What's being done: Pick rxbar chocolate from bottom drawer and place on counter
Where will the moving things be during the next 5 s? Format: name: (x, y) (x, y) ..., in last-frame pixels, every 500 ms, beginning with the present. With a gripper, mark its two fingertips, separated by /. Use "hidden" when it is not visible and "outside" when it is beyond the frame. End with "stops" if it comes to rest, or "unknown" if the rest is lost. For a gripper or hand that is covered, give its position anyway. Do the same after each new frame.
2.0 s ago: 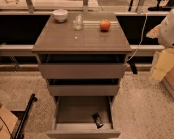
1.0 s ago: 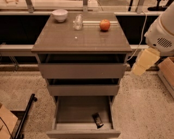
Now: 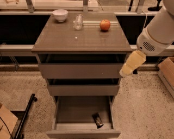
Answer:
robot gripper: (122, 74)/(142, 41) (116, 84)/(137, 56) (108, 94)/(130, 71) (104, 102)/(126, 84) (103, 105)/(126, 88) (101, 110)/(126, 99) (98, 113)/(124, 105) (94, 112)/(119, 103) (89, 109)/(114, 102) (87, 109)/(112, 103) (86, 109)/(111, 105)

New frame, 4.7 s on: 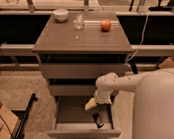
robot gripper: (86, 109)/(111, 103) (86, 109)/(111, 106) (86, 110)/(110, 108) (87, 110)/(110, 110) (87, 111)/(110, 112) (87, 112)/(108, 115) (87, 113)/(108, 117) (88, 113)/(108, 118) (88, 114)/(107, 119) (88, 116)/(107, 122) (88, 117)/(107, 124)

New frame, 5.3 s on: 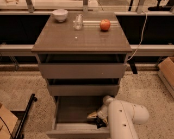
black rxbar chocolate bar: (98, 121) (98, 121) (98, 121) (96, 118) (91, 112) stops
robot gripper: (88, 118)/(107, 125) (87, 118)/(107, 125) (87, 118)/(107, 125) (90, 121)/(104, 125) (95, 124)/(97, 125) (93, 124)/(94, 125) (93, 124)/(95, 125) (90, 116)/(95, 118) (85, 110)/(98, 114) (80, 106)/(99, 112) (78, 106)/(97, 112)

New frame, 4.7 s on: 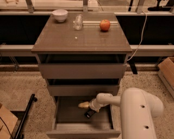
robot gripper: (79, 106)/(98, 112) (78, 105)/(97, 112) (78, 106)/(96, 113) (78, 106)/(96, 113) (78, 107)/(96, 114) (80, 107)/(97, 115) (82, 109)/(96, 115) (84, 110)/(95, 114) (87, 111)/(93, 114) stops

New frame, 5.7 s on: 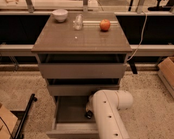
black rxbar chocolate bar: (91, 112) (90, 112) (90, 112) (89, 113) (89, 113) (91, 112) (94, 111) (96, 107) (98, 103) (100, 95) (100, 94)
robot gripper: (87, 111)/(92, 113) (87, 111)/(92, 113) (86, 111)/(91, 113) (86, 111)/(91, 114) (86, 111)/(90, 113) (89, 110)/(92, 112) (91, 110)/(94, 111) (93, 106)/(96, 107) (95, 103)/(98, 102) (96, 95)/(100, 94) (96, 94)/(100, 93)

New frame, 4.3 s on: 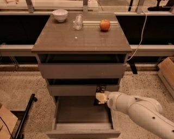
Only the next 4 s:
black rxbar chocolate bar: (100, 95) (100, 94) (103, 85) (108, 72) (108, 58) (106, 43) (105, 29) (101, 25) (99, 28)
robot gripper: (96, 96)/(100, 94) (96, 95)/(100, 94) (99, 86)/(103, 85) (104, 73)/(108, 71) (104, 59)/(108, 57) (102, 45)/(106, 43) (100, 31)/(104, 29) (97, 27)/(101, 26) (95, 30)/(99, 28)

